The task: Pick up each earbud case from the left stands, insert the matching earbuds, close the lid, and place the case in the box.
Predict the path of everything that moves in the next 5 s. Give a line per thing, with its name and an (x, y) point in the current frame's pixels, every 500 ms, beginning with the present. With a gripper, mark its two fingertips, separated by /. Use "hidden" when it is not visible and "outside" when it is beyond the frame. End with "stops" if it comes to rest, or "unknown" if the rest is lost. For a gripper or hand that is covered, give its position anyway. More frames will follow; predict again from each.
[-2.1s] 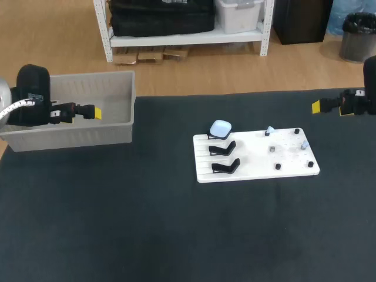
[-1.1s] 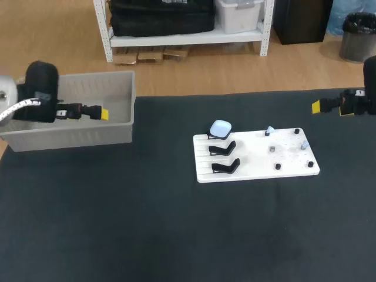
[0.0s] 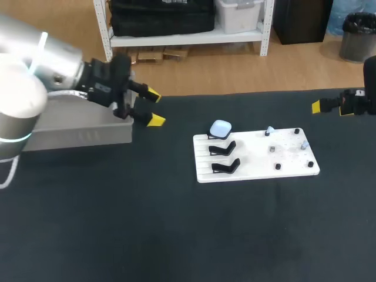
light blue earbud case: (220, 129) (220, 129) (220, 129) (220, 129) (220, 129) (221, 129) (220, 129) (221, 128) (222, 128) (211, 111) (208, 111)
robot's left gripper: (157, 99)/(161, 121) (184, 107)/(186, 129) (198, 115)/(201, 133) (205, 124)/(206, 134) (210, 127)/(211, 135) (215, 128)/(216, 136) (216, 127)/(218, 135) (217, 128)/(218, 135) (218, 128)/(219, 134) (210, 109)/(210, 115) (206, 112)/(206, 119)

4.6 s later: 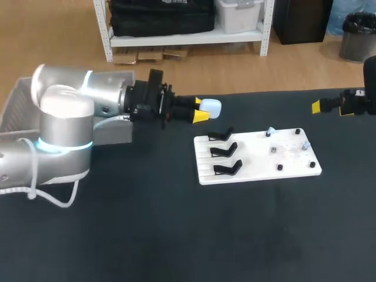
light blue earbud case: (210, 109) (208, 111) (210, 115) (218, 120) (223, 124) stops
robot's left gripper: (209, 108)/(208, 114) (205, 112)/(206, 119) (207, 113)/(208, 120) (220, 120)/(220, 126) (223, 124)/(223, 130) (222, 128)/(222, 134) stops
robot's right gripper: (315, 111)/(340, 113) (315, 111)/(340, 113) (315, 111)/(340, 113) (300, 116)/(325, 114) (277, 126)/(300, 119) (257, 131)/(281, 125) (237, 139)/(263, 133) (230, 139)/(255, 134) (225, 137)/(250, 132) (227, 134)/(252, 130) (227, 127)/(253, 123)

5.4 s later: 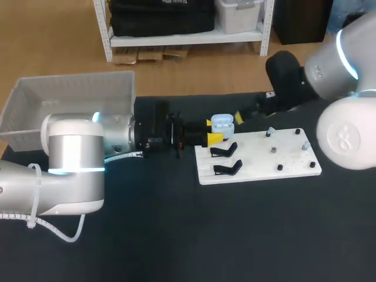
light blue earbud: (307, 145) (307, 145) (307, 145) (307, 145) (307, 145) (307, 145) (307, 144) (308, 140) (292, 126) (255, 122) (224, 123)
robot's right gripper: (240, 121)/(265, 115) (285, 139)/(312, 125) (293, 149)/(317, 135) (300, 150)/(315, 142) (300, 149)/(314, 143) (303, 149)/(314, 144) (306, 148)/(311, 146) (306, 143)/(311, 141) (289, 130)/(295, 126) (249, 125)/(255, 122) (241, 126)/(248, 123)

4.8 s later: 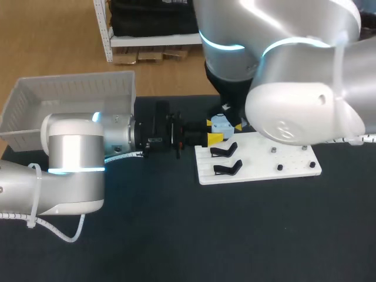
light blue earbud case: (223, 126) (223, 126) (223, 126) (223, 126) (223, 127) (224, 130) (226, 133) stops
light blue earbud: (230, 125) (216, 119) (232, 119) (239, 119) (232, 119) (229, 120) (229, 123) (229, 125) (229, 126) stops
robot's left gripper: (221, 128)/(222, 135) (221, 128)/(222, 135) (221, 128)/(222, 135) (221, 128)/(222, 135) (221, 128)/(222, 135) (223, 134)/(223, 141) stops
robot's right gripper: (242, 127)/(248, 123) (233, 121)/(240, 119) (238, 121)/(245, 122) (240, 119)/(247, 120) (232, 120)/(238, 121) (230, 121)/(236, 123) (230, 125)/(236, 127) (231, 125)/(237, 126) (229, 128)/(235, 130) stops

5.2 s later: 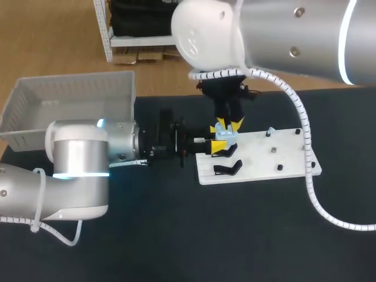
robot's right gripper: (231, 130)/(236, 132) (225, 128)/(238, 131) (239, 102)/(267, 109) (263, 105)/(292, 112) (264, 118)/(286, 125) (267, 128)/(280, 131) (269, 130)/(280, 133) (269, 132)/(278, 135) stops

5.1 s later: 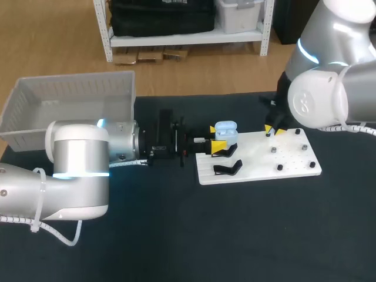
light blue earbud: (272, 131) (273, 118) (270, 103) (253, 100) (241, 103) (233, 110) (228, 118) (226, 123) (226, 126) stops
robot's right gripper: (269, 133)/(275, 135) (272, 125)/(277, 127) (270, 103)/(277, 104) (251, 99)/(258, 99) (238, 106)/(244, 105) (232, 113)/(239, 111) (226, 122)/(231, 119) (221, 129)/(226, 126) stops

